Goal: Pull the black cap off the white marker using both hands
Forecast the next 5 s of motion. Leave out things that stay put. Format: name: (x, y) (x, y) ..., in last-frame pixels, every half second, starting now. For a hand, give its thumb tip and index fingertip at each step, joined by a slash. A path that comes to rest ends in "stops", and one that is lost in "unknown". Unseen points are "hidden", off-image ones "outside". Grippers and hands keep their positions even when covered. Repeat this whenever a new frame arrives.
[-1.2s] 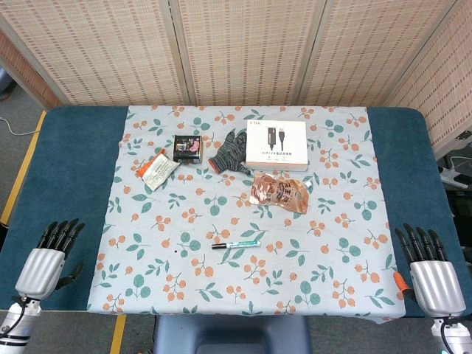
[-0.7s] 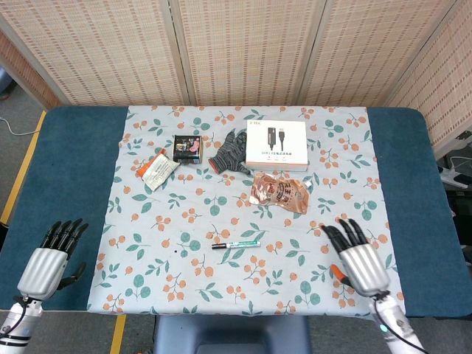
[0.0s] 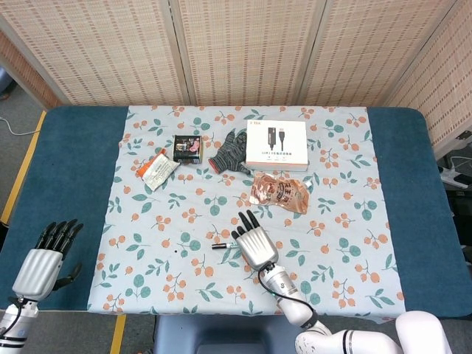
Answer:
white marker: (240, 244) (240, 245) (239, 249) (237, 247) (232, 241) (225, 236) (220, 234) stops
black marker cap: (219, 246) (219, 247) (218, 252) (216, 250) (210, 244) (203, 238) (198, 235) (196, 237) (195, 237) (193, 229) (189, 218)
left robot hand: (80, 264)/(82, 224) (81, 264)/(83, 225) (80, 264)/(81, 224) (87, 261)/(91, 225) (129, 253)/(135, 229) (166, 246)/(172, 230) (188, 241)/(192, 228) (192, 240)/(195, 229) (195, 240)/(196, 234) (193, 234)/(193, 226) (187, 228)/(186, 222)
right robot hand: (241, 249)/(232, 232) (242, 248)/(235, 232) (240, 251)/(233, 235) (239, 251)/(232, 236) (235, 246)/(228, 230) (229, 241)/(222, 225) (223, 239)/(217, 222) stops

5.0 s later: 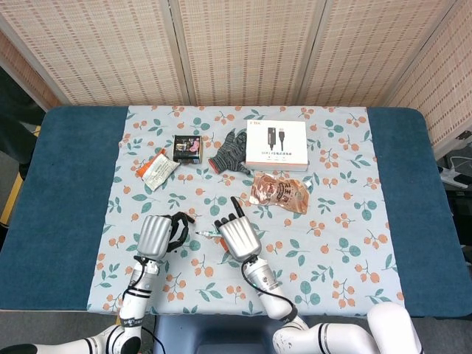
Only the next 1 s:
white marker: (218, 235) (239, 240) (243, 235)
black marker cap: (189, 218) (162, 205) (159, 205)
left robot hand: (187, 228)/(186, 222) (175, 230)/(174, 225) (143, 243)/(144, 216)
right robot hand: (221, 240)/(217, 223) (241, 243)/(236, 228) (267, 252)/(254, 219)

